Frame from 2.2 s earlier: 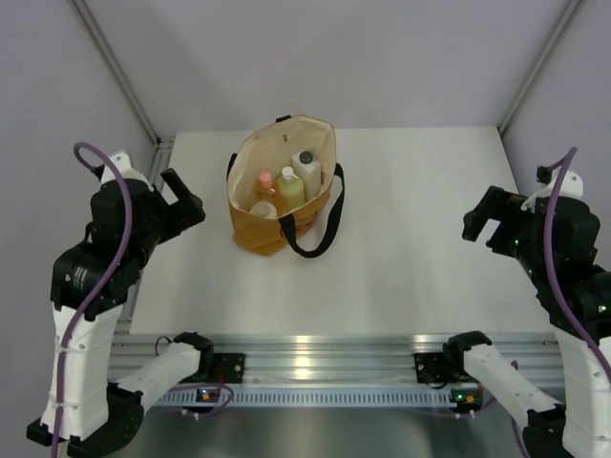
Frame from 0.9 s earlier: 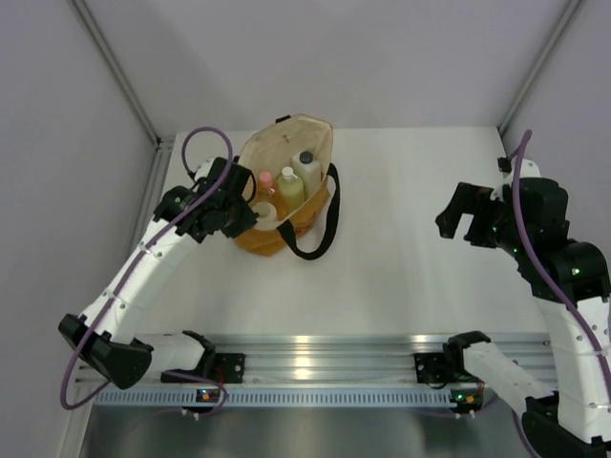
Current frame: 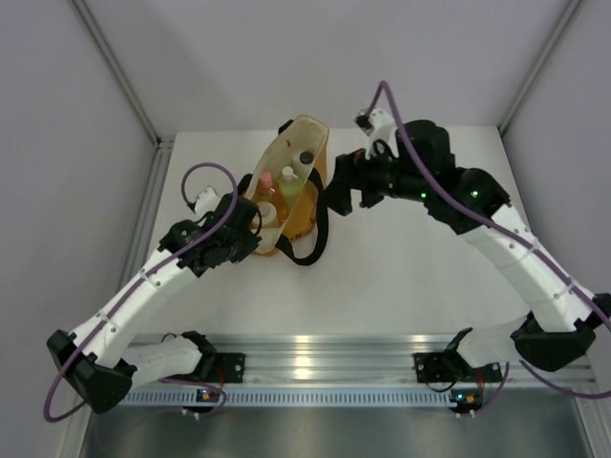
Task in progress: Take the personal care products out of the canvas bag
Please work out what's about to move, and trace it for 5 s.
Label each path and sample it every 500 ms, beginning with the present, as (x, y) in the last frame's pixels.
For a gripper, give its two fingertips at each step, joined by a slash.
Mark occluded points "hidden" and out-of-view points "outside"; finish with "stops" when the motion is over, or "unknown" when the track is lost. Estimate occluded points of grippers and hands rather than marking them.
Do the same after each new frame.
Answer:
short cream bottle with wide cap: (267, 221) (267, 221) (267, 221) hidden hidden hidden hidden hidden (270, 218) (273, 213) (279, 201)
robot's right gripper: (321, 200)/(346, 185) (266, 197)/(286, 182) (254, 210)/(272, 197) (251, 216)/(267, 203) (249, 218)/(266, 203) (247, 225)/(266, 203) (248, 227)/(262, 210) (249, 226)/(264, 210) (252, 220)/(268, 205) (255, 209)/(273, 194) (264, 194)/(284, 178)

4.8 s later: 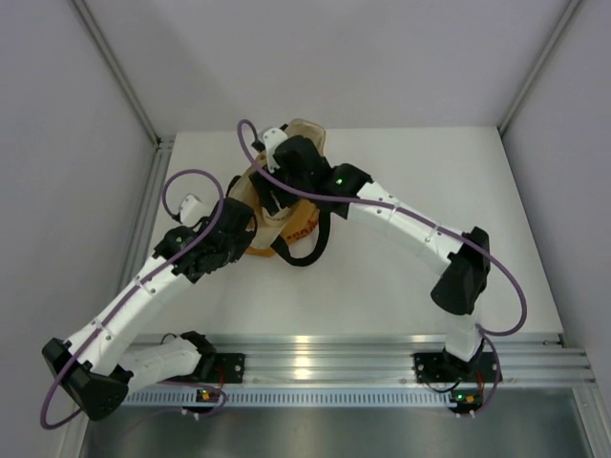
short cream bottle with wide cap: (276, 207) (309, 185) (388, 159) (394, 211) (389, 227) (389, 230) (389, 233) stops
robot's left gripper: (246, 238)/(246, 238) (247, 238)/(247, 238) (247, 235)/(247, 235) (255, 229)/(255, 229) (258, 231)/(258, 231) (258, 231)/(258, 231) (258, 232)/(258, 232) (259, 232)/(259, 232) (256, 230)/(256, 230) (251, 232)/(251, 232) (251, 231)/(251, 231)
robot's right gripper: (261, 201)/(281, 185) (281, 165)/(305, 149) (379, 140)/(408, 132) (382, 201)/(405, 195) (378, 215)/(400, 211) (377, 217)/(399, 213) (378, 222)/(400, 218) (376, 198)/(404, 193) (309, 167)/(333, 154) (265, 177)/(284, 164) (256, 187)/(271, 176)

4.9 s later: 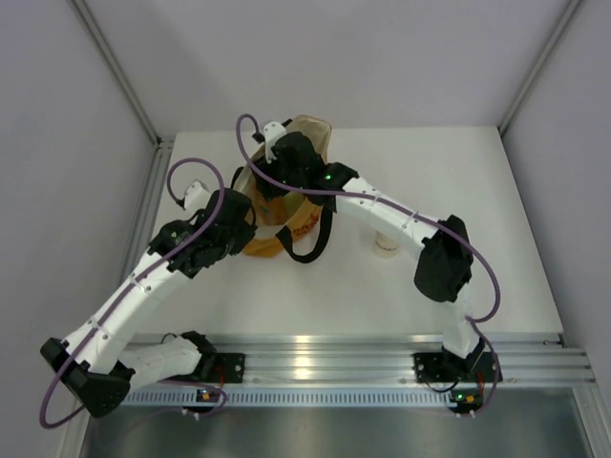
orange bottle with pink cap: (269, 199) (269, 199) (269, 199) (269, 199) (273, 199) (279, 187) (306, 166) (360, 140) (419, 179) (415, 218) (411, 215)
robot's right gripper: (257, 187)/(272, 176) (256, 192)/(269, 182) (251, 185)/(264, 175) (256, 181)/(263, 176) (262, 184)/(269, 179) (263, 161)/(271, 155) (290, 136)/(299, 130) (364, 103)/(375, 98) (423, 151)/(433, 149) (415, 195)/(424, 193) (412, 189)/(420, 188)

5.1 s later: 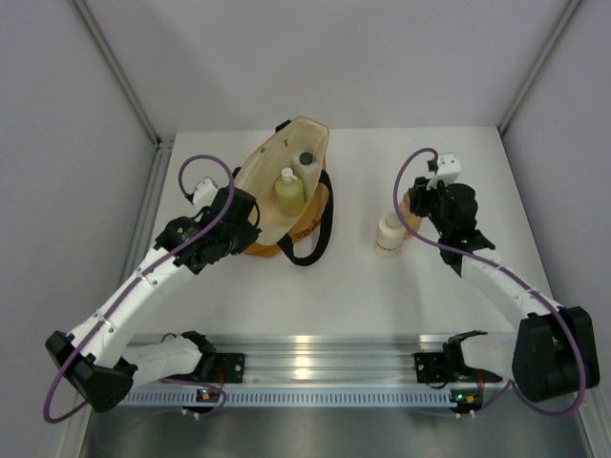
pale green pump bottle: (289, 192) (289, 192) (289, 192) (290, 192) (290, 192) (290, 192) (291, 192) (291, 191) (290, 184) (290, 178) (299, 168)
robot's left gripper: (254, 233)/(254, 233) (254, 234)/(254, 234) (260, 230)/(260, 230) (268, 228)/(268, 228) stops
robot's right gripper: (410, 188)/(420, 186) (404, 168)/(428, 164) (340, 145)/(363, 138) (285, 165)/(303, 156) (275, 170)/(292, 161) (279, 177)/(294, 168) (279, 180)/(293, 172) (282, 178)/(289, 174) (285, 181)/(292, 176) (281, 163)/(288, 158) (289, 152)/(297, 146)

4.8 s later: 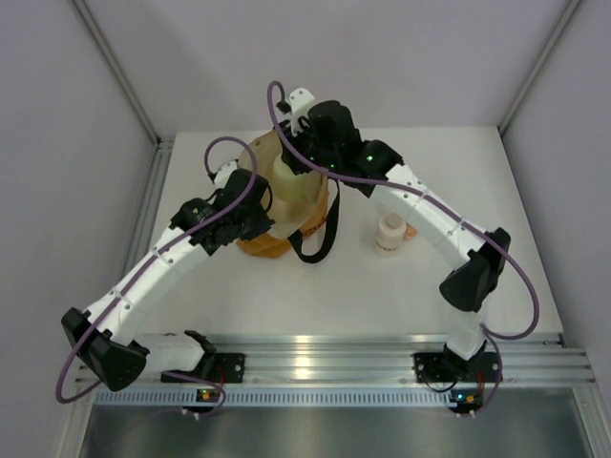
pale green pump bottle: (291, 175) (311, 157) (379, 139) (462, 161) (445, 218) (438, 229) stops
robot's right gripper: (283, 157)/(291, 151) (303, 139)/(312, 132) (371, 111)/(382, 108) (470, 136)/(481, 137) (452, 197)/(461, 199) (444, 210)/(452, 211) (438, 196)/(460, 198) (427, 150)/(456, 149) (320, 156)/(346, 142) (285, 150)/(309, 136) (282, 155)/(304, 139)

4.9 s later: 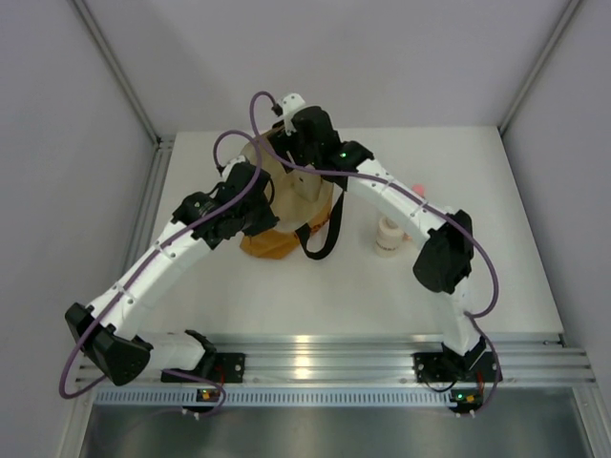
white bottle with dark cap: (306, 176) (306, 176) (306, 176) (306, 176) (305, 173) (303, 169) (305, 158) (324, 143) (364, 143) (408, 168) (453, 193)
robot's left gripper: (274, 222)/(274, 222) (273, 220)/(273, 220) (270, 219)/(270, 219) (269, 217)/(269, 217) (268, 218)/(268, 218) (266, 220)/(266, 220) (264, 225)/(264, 225) (244, 231)/(272, 214) (240, 228)/(271, 210) (233, 196)/(266, 181) (224, 195)/(258, 185)
robot's right gripper: (282, 155)/(304, 140) (292, 161)/(312, 145) (291, 169)/(309, 154) (295, 165)/(306, 157) (292, 168)/(302, 160) (288, 160)/(300, 151) (290, 148)/(302, 139) (313, 125)/(328, 115) (361, 106)/(379, 100) (436, 112)/(455, 111) (465, 160)/(482, 161)

